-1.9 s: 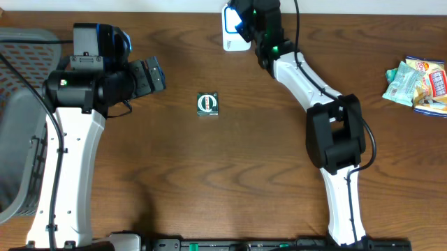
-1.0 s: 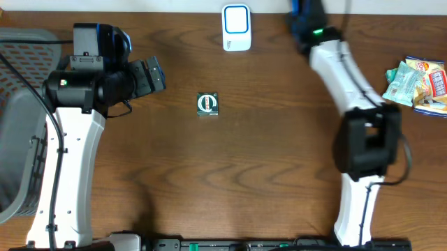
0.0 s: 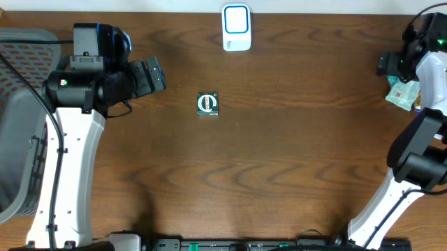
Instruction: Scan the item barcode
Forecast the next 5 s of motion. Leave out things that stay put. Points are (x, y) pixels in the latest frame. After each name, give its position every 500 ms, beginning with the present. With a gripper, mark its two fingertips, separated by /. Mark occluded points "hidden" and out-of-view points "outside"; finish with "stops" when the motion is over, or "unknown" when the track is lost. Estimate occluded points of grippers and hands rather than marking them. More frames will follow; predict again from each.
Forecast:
small dark green box with round label: (207, 104) (207, 104) (207, 104) hidden (241, 112) (243, 111) (246, 110) (250, 112) (255, 115) (257, 121) (250, 129)
right gripper: (381, 71)/(422, 81) (286, 53)/(300, 59) (208, 91)/(235, 86) (199, 110)/(219, 102) (226, 116)/(244, 107) (231, 110)/(254, 113) (230, 101)/(258, 119) (236, 105)/(261, 125) (244, 111)/(265, 122) (248, 120)/(267, 124) (243, 129)/(256, 132)

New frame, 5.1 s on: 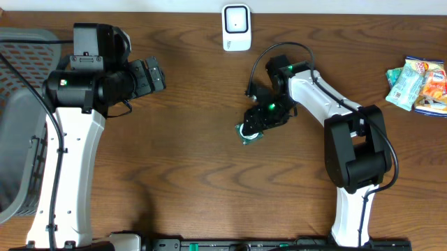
small dark green box with round label: (249, 131) (249, 131) (249, 131) (253, 132) (267, 130) (270, 128) (271, 127) (256, 120) (236, 102) (243, 90) (255, 76)
right gripper: (242, 130)/(254, 134) (256, 124)/(286, 128) (232, 125)/(257, 126) (232, 134)/(258, 133) (269, 119)/(289, 120) (257, 124)/(294, 130) (257, 129)/(287, 133) (250, 120)/(262, 129) (238, 97)/(233, 118) (244, 87)/(239, 106) (255, 72)/(255, 90)

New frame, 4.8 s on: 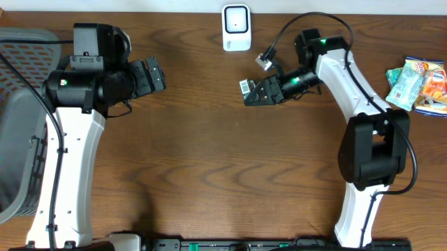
small dark green box with round label: (248, 88) (267, 59) hidden hidden hidden hidden hidden (381, 77) hidden hidden hidden
right gripper: (249, 86)/(244, 105) (265, 52)/(270, 67) (254, 15)/(258, 29) (240, 14)/(244, 28) (233, 15)/(239, 27) (229, 16)/(239, 25) (271, 34)/(285, 40) (344, 62)/(362, 66) (361, 84)/(377, 88) (341, 101)/(350, 106) (321, 117)/(324, 124)

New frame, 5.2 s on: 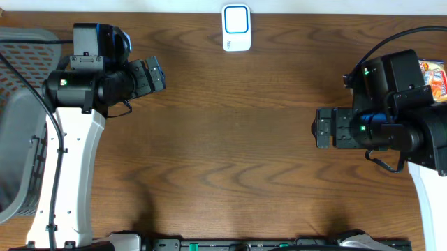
right gripper: (313, 124)/(313, 132) (306, 122)/(306, 130) (303, 127)/(313, 130) (306, 141)/(339, 133) (309, 145)/(352, 132) (315, 143)/(358, 133) (322, 143)/(364, 138) stops

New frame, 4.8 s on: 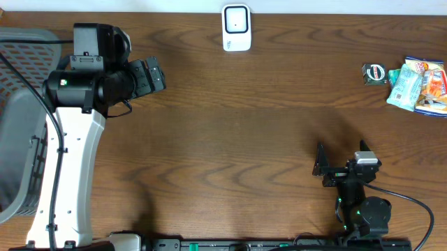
left gripper: (160, 70)/(162, 79) (155, 82)/(163, 89) (123, 125)/(168, 125) (124, 152)/(166, 151) (129, 142)/(167, 146) (127, 138)/(166, 143) (122, 139)/(161, 142) (117, 141)/(157, 140) stops

